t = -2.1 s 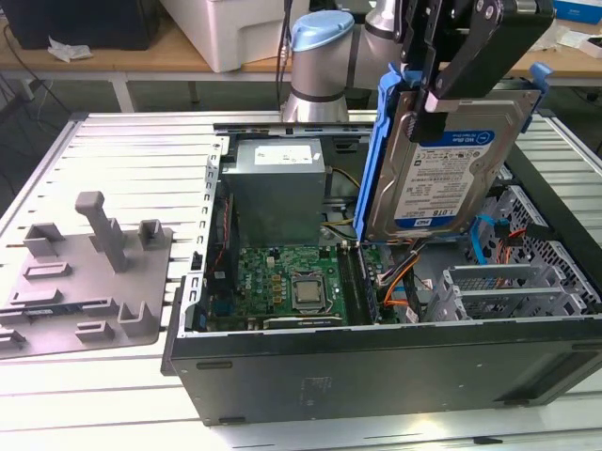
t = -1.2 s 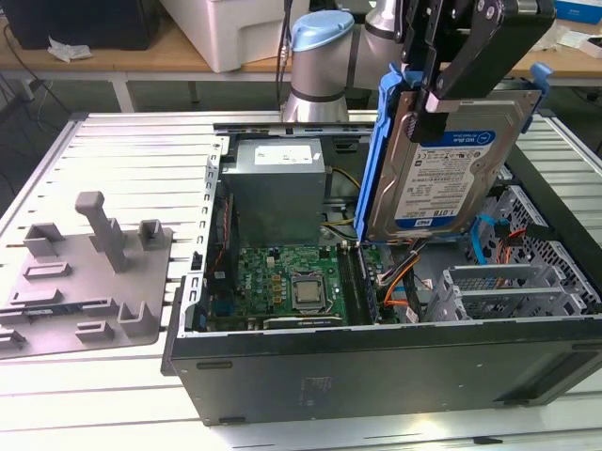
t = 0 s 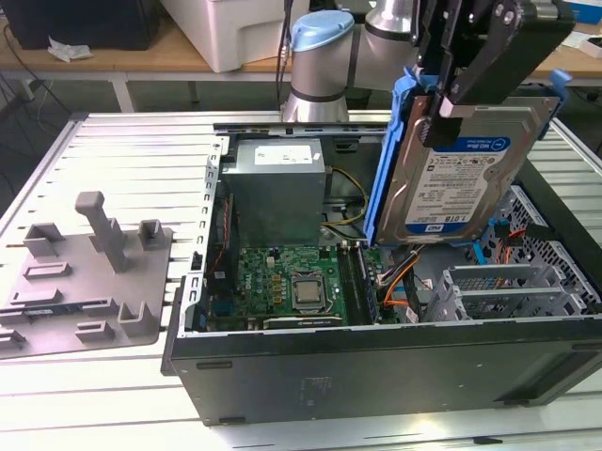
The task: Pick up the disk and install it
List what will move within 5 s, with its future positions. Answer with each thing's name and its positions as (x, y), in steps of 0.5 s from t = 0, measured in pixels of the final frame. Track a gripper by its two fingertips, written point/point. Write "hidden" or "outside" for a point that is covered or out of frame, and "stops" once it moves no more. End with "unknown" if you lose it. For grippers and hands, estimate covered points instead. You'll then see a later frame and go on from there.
hard disk in blue caddy: (454, 166) (472, 170) (495, 173) (524, 176) (558, 179) (562, 179) (566, 179) (570, 179) (574, 179) (576, 181) (578, 183)
gripper: (421, 125)/(433, 145) (437, 127)/(450, 148) (458, 129)/(473, 150) (492, 132)/(509, 154) (530, 136)/(550, 158) (546, 137)/(567, 159) (547, 137)/(568, 159) (545, 137)/(566, 159) (545, 137)/(566, 159) (548, 139)/(568, 161) (549, 142)/(568, 165)

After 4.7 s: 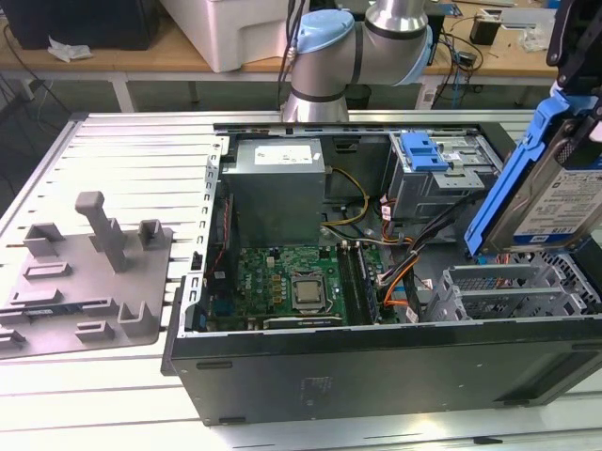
hard disk in blue caddy: (578, 181) (578, 184) (577, 187) (574, 188) (572, 190) (572, 190) (571, 190) (570, 191) (569, 193) stops
gripper: (549, 140)/(568, 162) (549, 143)/(568, 166) (549, 146)/(566, 170) (545, 148)/(562, 171) (543, 149)/(561, 172) (543, 149)/(561, 172) (543, 150)/(561, 173) (542, 151)/(560, 174) (541, 153)/(559, 176) (540, 155)/(558, 178) (538, 158)/(556, 181)

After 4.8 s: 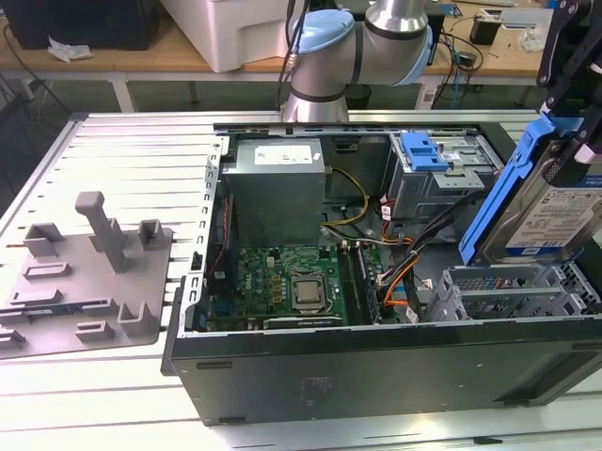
hard disk in blue caddy: (567, 196) (566, 198) (565, 200) (563, 202) (562, 203) (562, 205) (562, 206) (562, 207) (562, 208) stops
gripper: (539, 157)/(556, 180) (538, 160)/(555, 183) (536, 161)/(554, 185) (535, 164)/(552, 187) (533, 167)/(550, 190) (533, 167)/(550, 190) (533, 167)/(550, 191) (532, 169)/(549, 192) (533, 172)/(551, 196) stops

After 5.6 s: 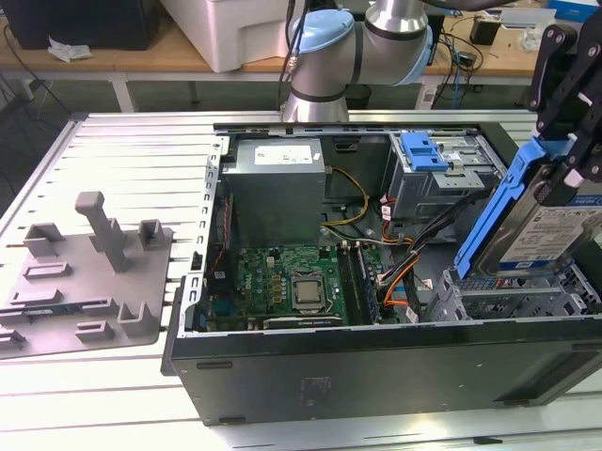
gripper: (531, 177)/(548, 201) (530, 178)/(547, 202) (529, 180)/(546, 203) (528, 181)/(545, 204) (528, 181)/(545, 205) (527, 182)/(544, 206) (527, 184)/(543, 207) (526, 185)/(542, 208) stops

